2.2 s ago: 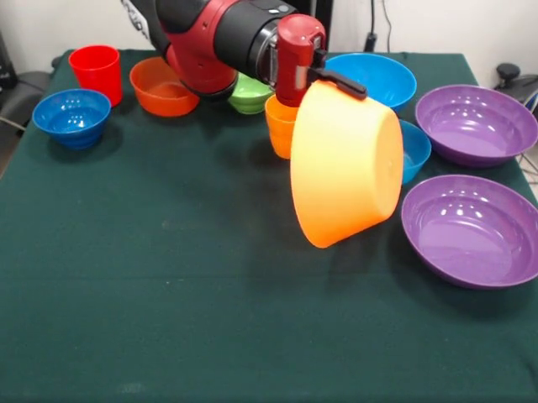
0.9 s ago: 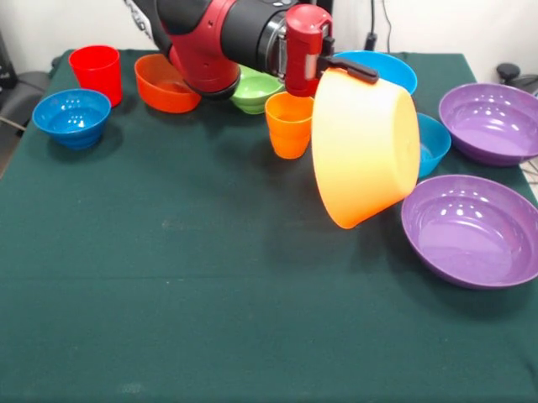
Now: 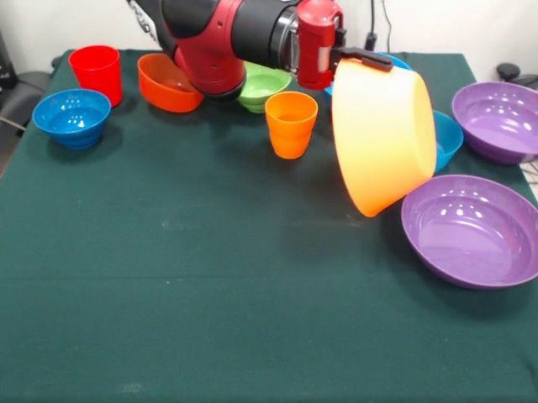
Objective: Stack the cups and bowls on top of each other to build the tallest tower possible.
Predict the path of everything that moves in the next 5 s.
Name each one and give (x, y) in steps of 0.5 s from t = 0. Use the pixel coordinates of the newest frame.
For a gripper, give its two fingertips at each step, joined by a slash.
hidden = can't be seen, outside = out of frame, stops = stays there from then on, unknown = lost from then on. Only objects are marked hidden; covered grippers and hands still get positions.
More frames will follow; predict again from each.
large orange bowl: (382, 134) (405, 123) (419, 124) (415, 132) (412, 134) (412, 135) (410, 136) (402, 138) (393, 136) (395, 135) (395, 140)
small red-orange bowl: (171, 83) (176, 83) (181, 85) (176, 90) (167, 93) (152, 102) (140, 110) stops
small dark blue bowl: (72, 118) (72, 118) (72, 118) (72, 118) (72, 118) (68, 118) (62, 118) stops
small green bowl: (260, 86) (266, 82) (271, 78) (282, 73) (286, 72) (288, 72) (288, 72) hidden hidden (288, 72) (288, 72)
translucent light blue bowl: (422, 141) (442, 133) (456, 130) stops
wide purple bowl: (509, 122) (524, 123) hidden hidden hidden hidden hidden hidden hidden hidden hidden
wide purple bowl: (474, 232) (477, 233) (486, 237) (492, 242) stops
gripper: (388, 68)/(388, 68) (408, 55)/(408, 55) (423, 63)/(423, 63) (414, 83)/(414, 83) (408, 85)/(408, 85) (411, 88)/(411, 88) (411, 93)/(411, 93) (400, 100)/(400, 100) (393, 97)/(393, 97) (400, 100)/(400, 100) (411, 108)/(411, 108)

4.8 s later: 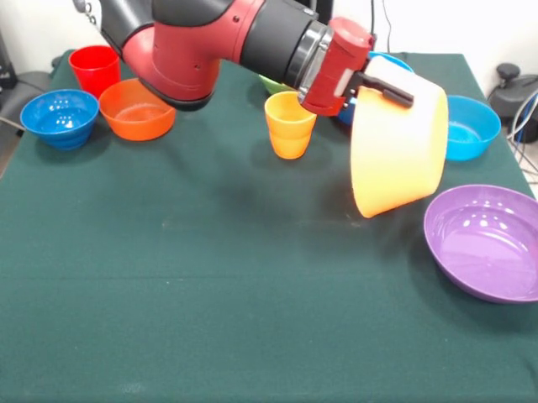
large orange bowl: (398, 136) (391, 145) (385, 162) (387, 176) (387, 178) (383, 180) (384, 177) (406, 186) (404, 186) (403, 183) (398, 179)
gripper: (410, 106)/(410, 106) (408, 110)/(408, 110) (403, 112)/(403, 112) (406, 125)/(406, 125) (404, 128)/(404, 128) (402, 130)/(402, 130) (403, 126)/(401, 131) (408, 114)/(392, 141) (403, 118)/(386, 146) (403, 110)/(387, 138) (388, 106)/(372, 133)

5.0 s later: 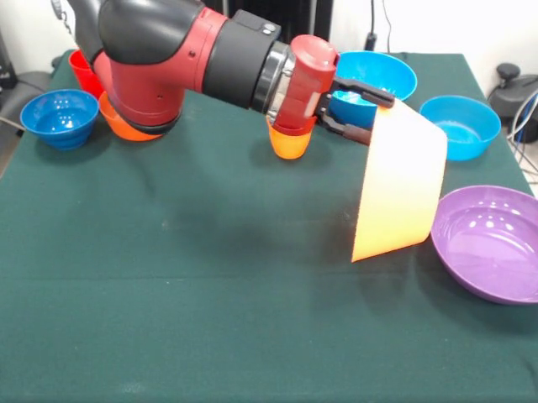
large orange bowl: (398, 179) (385, 179) (367, 180) (353, 180) (346, 180) (311, 185) (305, 185) (299, 185) (295, 185) (272, 205) (264, 217)
gripper: (391, 105)/(375, 132) (368, 112)/(351, 140) (337, 120)/(323, 146) (313, 122)/(300, 147) (305, 123)/(293, 148) (293, 120)/(281, 145) (281, 114)/(271, 139) (274, 113)/(263, 138) (270, 115)/(259, 140) (238, 163)/(225, 184) (225, 190)/(207, 210)

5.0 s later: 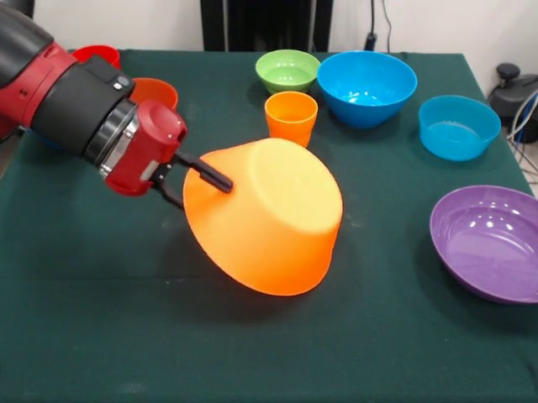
large orange bowl: (264, 217) (248, 259) stops
gripper: (225, 182)/(209, 203) (199, 225)/(174, 242) (152, 226)/(118, 237) (145, 205)/(107, 213) (177, 176)/(139, 181) (216, 159)/(178, 163) (207, 165)/(168, 169) (214, 166)/(177, 169) (254, 144)/(219, 147) (283, 127)/(248, 130) (286, 123)/(251, 126)

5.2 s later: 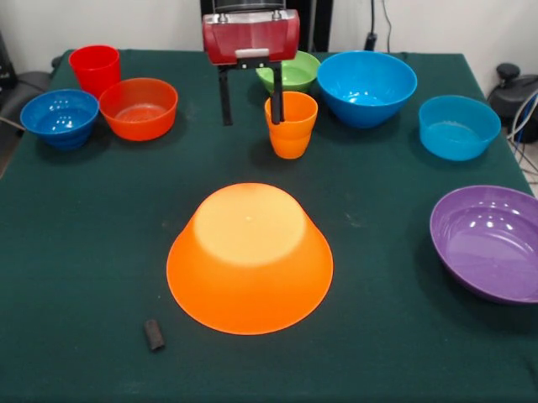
gripper: (275, 121)/(240, 123) (275, 121)/(240, 123) (327, 123)/(291, 126) (317, 109)/(281, 112) (269, 95)/(234, 96) (282, 85)/(247, 86) (324, 80)/(288, 83) (349, 84)/(314, 88) (328, 91)/(293, 95) (324, 94)/(288, 97) (372, 93)/(335, 97)

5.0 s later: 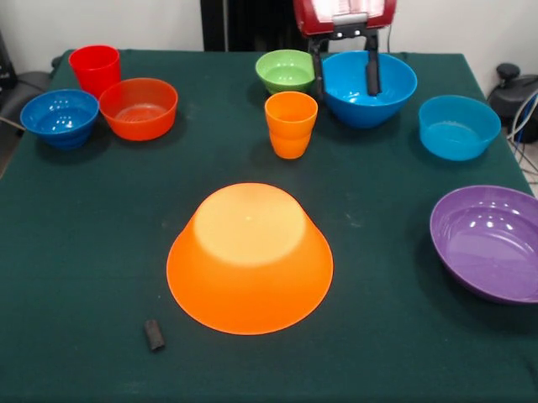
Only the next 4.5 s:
gripper: (372, 93)/(335, 97) (381, 93)/(343, 98) (373, 101)/(334, 105) (359, 82)/(321, 84) (358, 74)/(321, 76) (353, 61)/(319, 62) (342, 61)/(309, 63) (332, 78)/(301, 80) (332, 93)/(302, 96) (331, 95)/(300, 98)

